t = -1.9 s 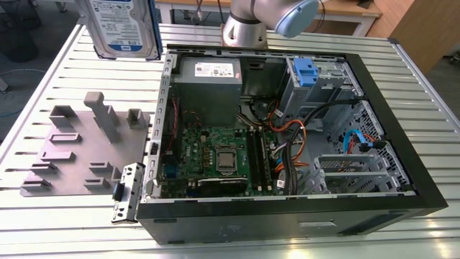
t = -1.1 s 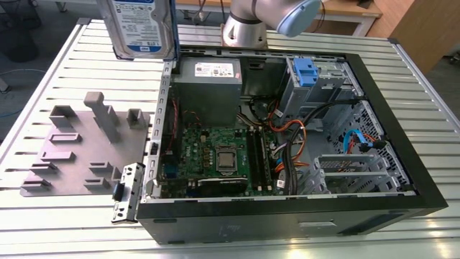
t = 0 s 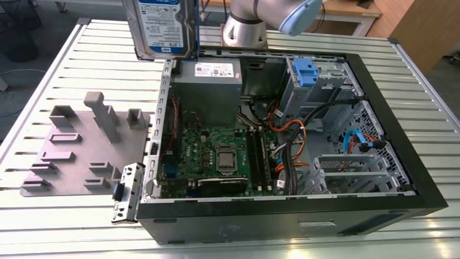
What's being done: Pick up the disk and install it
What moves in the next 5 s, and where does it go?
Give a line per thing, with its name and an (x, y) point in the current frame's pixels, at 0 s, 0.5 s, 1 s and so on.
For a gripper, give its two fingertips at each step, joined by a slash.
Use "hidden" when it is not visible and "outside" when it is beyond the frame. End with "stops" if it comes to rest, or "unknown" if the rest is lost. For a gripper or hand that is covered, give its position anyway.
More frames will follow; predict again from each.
hard disk in blue caddy: (163, 16) (174, 16) (187, 17) (198, 17) (208, 18) (218, 18) (228, 19) (238, 19) (244, 20) (249, 20) (253, 21)

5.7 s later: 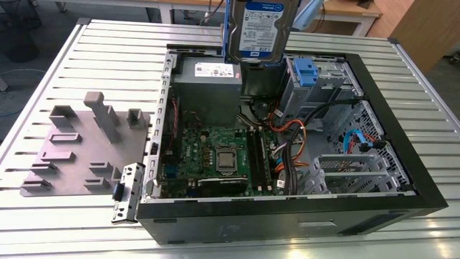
hard disk in blue caddy: (260, 22) (260, 23) (261, 25) (263, 29) (264, 33) (265, 38) (267, 43) (268, 48) (270, 55) (272, 62) (274, 68)
black Robotiq gripper: outside outside (245, 4)/(244, 0) (246, 6)/(245, 1) (247, 10)/(246, 4) (248, 15)/(247, 8) (248, 20)/(248, 13) (249, 26)/(249, 18) (250, 33)/(250, 24) (252, 40)/(251, 31) (253, 49)/(252, 39)

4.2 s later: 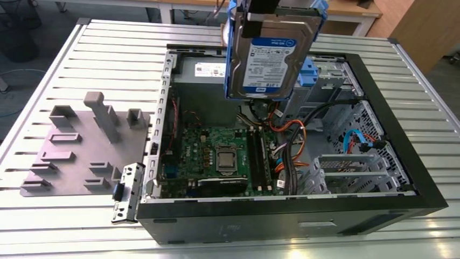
hard disk in blue caddy: (271, 58) (273, 64) (275, 72) (277, 79) (280, 88) (282, 97) (286, 102) (291, 104) (295, 106) (300, 108) (306, 110)
black Robotiq gripper: (251, 35)/(250, 27) (252, 43)/(251, 34) (254, 52)/(252, 42) (255, 60)/(254, 50) (257, 70)/(256, 59) (259, 80)/(257, 69) (263, 86)/(261, 74) (268, 88)/(266, 77) (273, 91)/(271, 79) (278, 94)/(276, 81) (285, 96)/(283, 84)

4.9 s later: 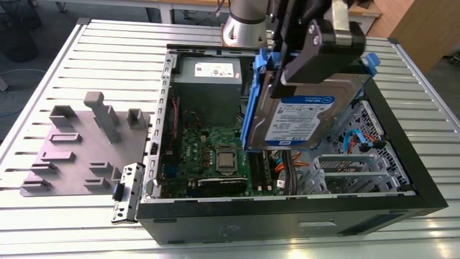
hard disk in blue caddy: (303, 109) (315, 110) (326, 111) (336, 113) (341, 116) (347, 119) (352, 123) (358, 126) (364, 129) (372, 130) (379, 130)
black Robotiq gripper: (282, 96)/(280, 83) (296, 97)/(294, 84) (310, 98)/(307, 86) (322, 99)/(319, 87) (329, 104)/(325, 91) (335, 108)/(331, 95) (341, 112)/(336, 99) (347, 116)/(343, 103) (354, 120)/(349, 107) (363, 121)/(359, 109) (372, 122)/(367, 109)

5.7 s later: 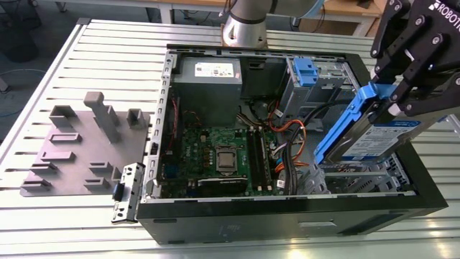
hard disk in blue caddy: (388, 129) (396, 129) (398, 130) (397, 131) (396, 132) (395, 133) (394, 133) (394, 133) (392, 135) stops
black Robotiq gripper: (382, 121)/(377, 108) (391, 120)/(386, 107) (393, 122)/(388, 109) (392, 123)/(387, 110) (391, 124)/(386, 111) (389, 125)/(384, 112) (389, 125)/(384, 113) (388, 126)/(383, 113) (385, 128)/(380, 115) (384, 129)/(379, 116) (381, 131)/(376, 119)

